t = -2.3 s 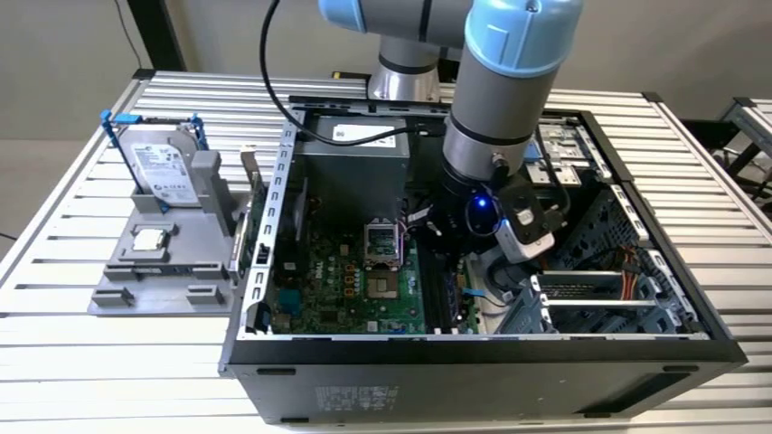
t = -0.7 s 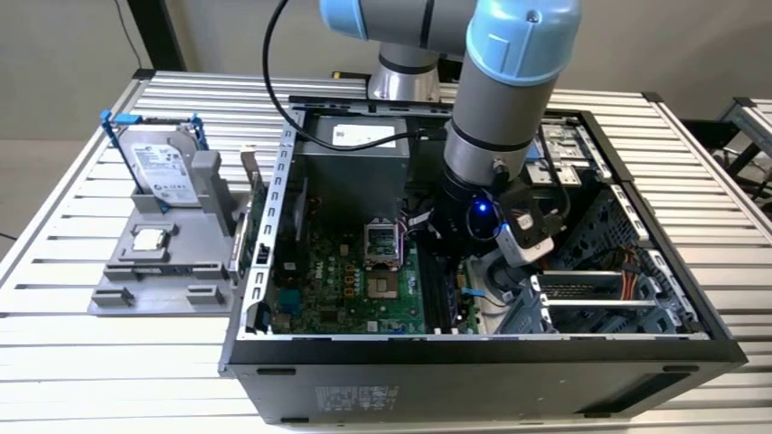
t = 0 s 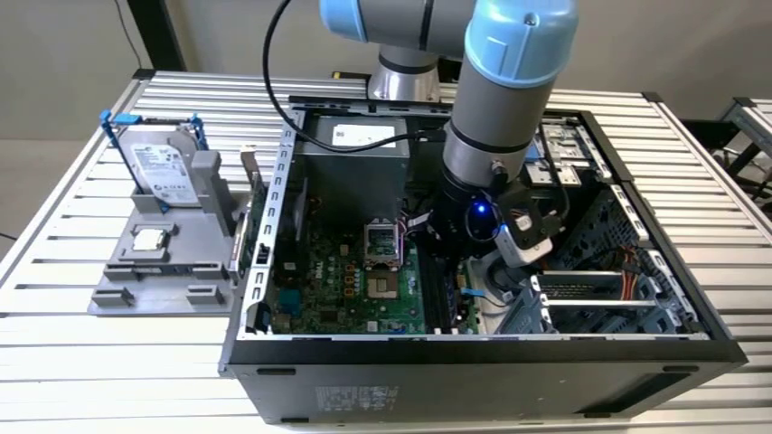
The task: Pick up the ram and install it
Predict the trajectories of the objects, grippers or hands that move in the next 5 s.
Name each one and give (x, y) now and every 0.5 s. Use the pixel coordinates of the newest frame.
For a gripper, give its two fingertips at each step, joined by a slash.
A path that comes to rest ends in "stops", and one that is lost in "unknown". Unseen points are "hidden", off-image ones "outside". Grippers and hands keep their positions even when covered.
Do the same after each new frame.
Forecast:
gripper: (448, 271)/(448, 271) (448, 271)/(448, 271) (447, 272)/(447, 272) (483, 262)/(418, 262) (487, 252)/(421, 252) (492, 241)/(423, 241) (458, 245)/(456, 245) stops

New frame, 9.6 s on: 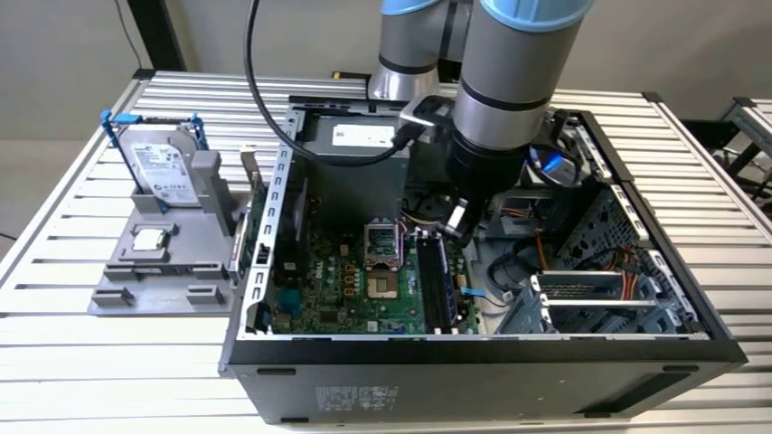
gripper: (461, 241)/(461, 241) (460, 242)/(460, 242) (458, 243)/(458, 243) (457, 245)/(457, 245) (455, 247)/(455, 247) (453, 247)/(453, 247) (452, 250)/(452, 250) (453, 251)/(453, 251) (451, 253)/(451, 253) (449, 258)/(449, 258) (448, 262)/(448, 262)

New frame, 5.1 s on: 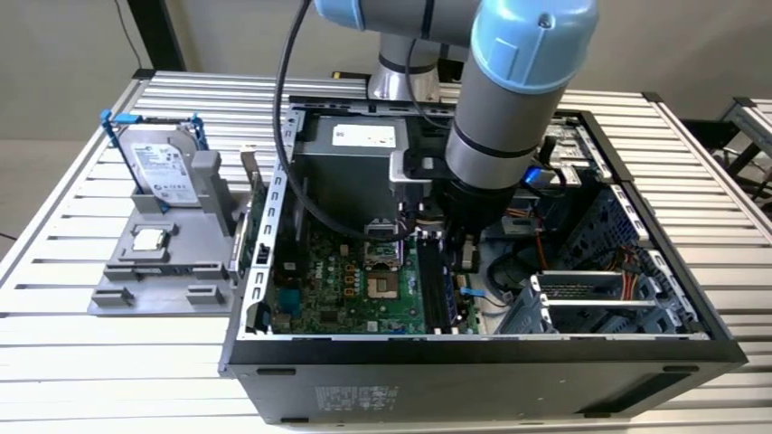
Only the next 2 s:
gripper: (448, 263)/(448, 263) (449, 260)/(449, 260) (452, 249)/(452, 249) (456, 238)/(456, 238) (458, 234)/(458, 234)

